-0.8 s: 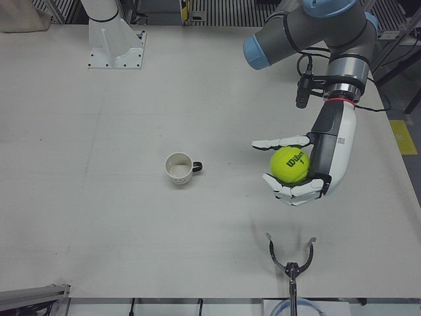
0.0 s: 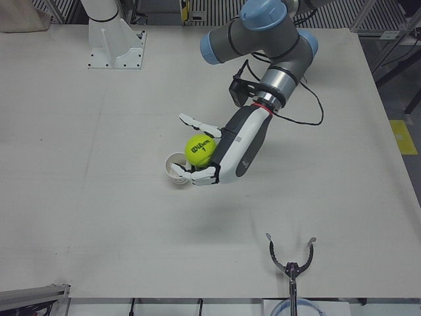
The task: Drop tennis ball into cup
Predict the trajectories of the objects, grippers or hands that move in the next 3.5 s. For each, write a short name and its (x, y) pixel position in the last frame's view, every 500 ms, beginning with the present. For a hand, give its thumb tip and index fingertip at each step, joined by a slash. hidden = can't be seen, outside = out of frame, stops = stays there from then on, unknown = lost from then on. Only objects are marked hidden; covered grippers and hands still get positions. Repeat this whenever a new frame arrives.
yellow tennis ball: (201, 151) (178, 147) (156, 143) (160, 143) (167, 144) (172, 149) (175, 158) (178, 164)
white robot hand: (180, 116)/(172, 165) (160, 115)/(151, 163) (140, 115)/(131, 160) (145, 114)/(137, 171) (153, 112)/(145, 184) (152, 114)/(147, 197) (147, 117)/(145, 210) (143, 119)/(143, 220)

